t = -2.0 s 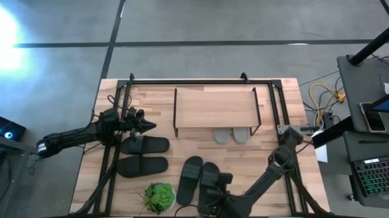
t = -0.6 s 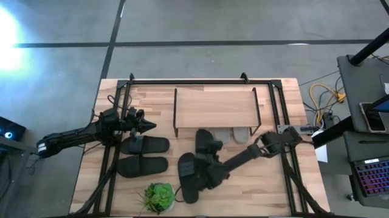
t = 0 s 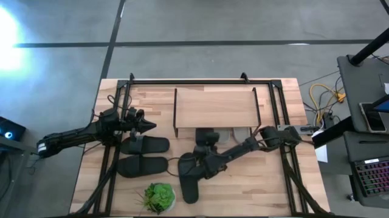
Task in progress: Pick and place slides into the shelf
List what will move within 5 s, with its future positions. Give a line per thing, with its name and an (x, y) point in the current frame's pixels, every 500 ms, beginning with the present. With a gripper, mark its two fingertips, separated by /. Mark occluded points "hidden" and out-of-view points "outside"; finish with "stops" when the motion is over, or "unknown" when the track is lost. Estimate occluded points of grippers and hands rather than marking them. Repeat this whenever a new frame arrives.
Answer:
black slide sandal: (205, 147) (205, 147) (207, 148) (207, 148) (207, 149) (207, 149) (207, 149) (207, 149) (206, 146) (205, 140) (202, 131)
robot's right gripper: (206, 136)/(206, 135) (206, 140)/(207, 136) (209, 143)/(212, 137) (207, 145)/(210, 138) (208, 151)/(210, 144) (216, 173)/(220, 166) (213, 175)/(213, 175) (209, 178)/(209, 178) (207, 174)/(207, 174) (206, 155)/(206, 155) (208, 174)/(208, 174)

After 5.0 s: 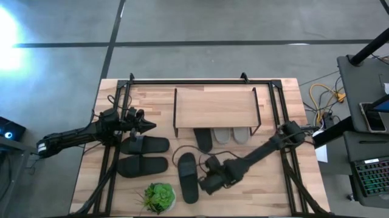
black slide sandal: (188, 178) (188, 178) (188, 178) (188, 178) (188, 178) (188, 178) (187, 163) (186, 156) stops
robot's right gripper: (208, 174)/(208, 174) (197, 185)/(200, 183) (197, 194)/(202, 190) (195, 178)/(196, 171) (194, 181)/(195, 174) (191, 178)/(190, 172) (187, 150)/(187, 149) (191, 141)/(191, 141) (191, 162)/(191, 158) (185, 161)/(185, 154) (185, 155)/(185, 150)

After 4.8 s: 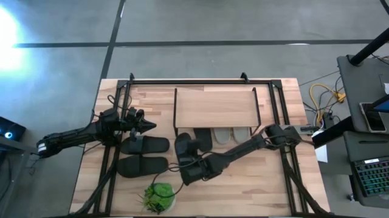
black slide sandal: (186, 156) (186, 156) (186, 154) (188, 146) (188, 141) stops
robot's right gripper: (184, 155)/(184, 149) (185, 153)/(186, 147) (186, 147)/(186, 143) (191, 136)/(191, 136) (192, 130)/(192, 130) (190, 134)/(191, 132) (188, 133)/(190, 129) (193, 139)/(195, 134) (206, 161)/(207, 160) (209, 162)/(209, 161) (210, 163)/(210, 163)

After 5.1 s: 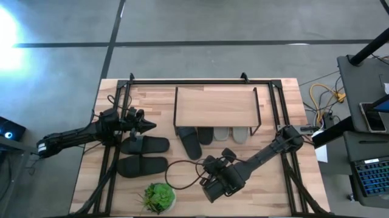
robot's right gripper: (209, 163)/(210, 163) (209, 162)/(209, 162) (209, 161)/(209, 161) (211, 164)/(211, 163) (201, 168)/(202, 168) (200, 160)/(201, 160) (200, 159)/(200, 159) (200, 158)/(200, 158) (199, 156)/(200, 156) (199, 161)/(200, 161) (197, 161)/(197, 161)

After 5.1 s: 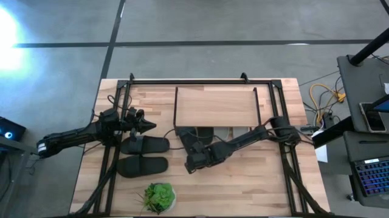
black slide sandal: (187, 136) (187, 131) (186, 126) stops
robot's left gripper: (156, 126)/(156, 126) (156, 126)/(156, 126) (156, 126)/(156, 126) (156, 126)/(156, 126) (156, 126)/(156, 126) (156, 126)/(156, 126) (155, 118)/(155, 118) (153, 108)/(153, 108) (165, 120)/(165, 120) (174, 119)/(174, 119) (179, 118)/(179, 118)
robot's right gripper: (196, 161)/(196, 161) (188, 152)/(189, 152) (186, 146)/(187, 146) (185, 148)/(186, 148) (180, 152)/(181, 152) (177, 134)/(178, 134) (191, 131)/(191, 131) (193, 116)/(193, 116) (195, 105)/(196, 104) stops

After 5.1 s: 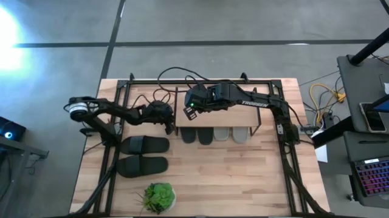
robot's left gripper: (180, 118)/(180, 118) (181, 113)/(181, 113) (173, 113)/(173, 113) (166, 114)/(166, 114) (167, 118)/(167, 118) (167, 118)/(167, 118) (167, 118)/(167, 118) (167, 118)/(167, 118) (166, 122)/(166, 122) (151, 112)/(151, 112) (131, 118)/(131, 118)
robot's right gripper: (198, 104)/(199, 104) (199, 108)/(200, 107) (210, 114)/(211, 113) (225, 159)/(226, 159) (210, 160)/(210, 160) (203, 153)/(204, 153) (205, 144)/(206, 144) (202, 141)/(202, 141) (197, 166)/(198, 166) (189, 160)/(190, 160) (168, 144)/(174, 141)

